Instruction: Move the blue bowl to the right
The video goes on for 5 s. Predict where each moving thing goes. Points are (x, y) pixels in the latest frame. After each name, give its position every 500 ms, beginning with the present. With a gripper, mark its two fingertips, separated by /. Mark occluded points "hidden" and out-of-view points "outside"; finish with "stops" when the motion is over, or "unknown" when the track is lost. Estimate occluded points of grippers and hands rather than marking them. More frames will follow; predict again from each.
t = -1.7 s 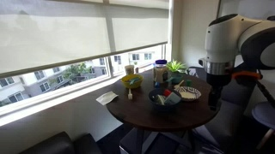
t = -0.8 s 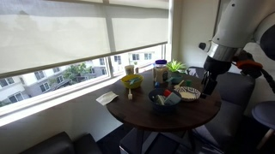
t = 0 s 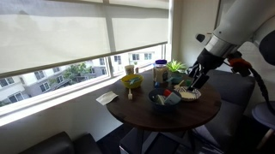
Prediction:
dark blue bowl: (165, 100) (165, 100) (165, 100) (165, 100) (165, 100) (165, 100) (165, 100) (166, 99) (169, 98) (174, 97) (175, 94)
gripper: (190, 77)/(189, 90) (184, 86)/(185, 99) (180, 90)/(182, 103) (170, 95)/(171, 105) (167, 103)/(167, 106) (167, 103)/(168, 109) (167, 101)/(168, 109) (167, 104)/(167, 108) (169, 102)/(169, 103) (177, 104)/(177, 104) (175, 102)/(175, 103)

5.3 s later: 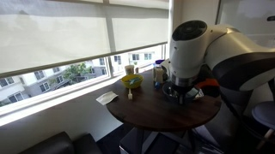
dark blue bowl: (180, 92) (188, 88) (194, 83) (205, 74) (211, 71) (215, 66) (210, 61) (209, 62) (207, 64) (200, 65) (189, 66)
gripper: (179, 99)/(179, 100) (185, 94)/(185, 95) (190, 88)/(189, 89) (202, 75)/(201, 76) (203, 75)/(203, 75) (211, 67)/(211, 67) (206, 65)/(206, 65) (211, 69)/(210, 70) (211, 68)/(211, 68) (201, 65)/(201, 66) (189, 69)/(189, 69)

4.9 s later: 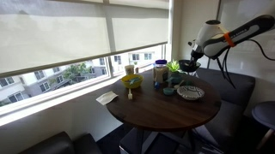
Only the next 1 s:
dark blue bowl: (190, 66) (186, 70) (188, 74)
gripper: (190, 68)/(190, 68) (187, 72)/(187, 72) (188, 75)/(188, 76)

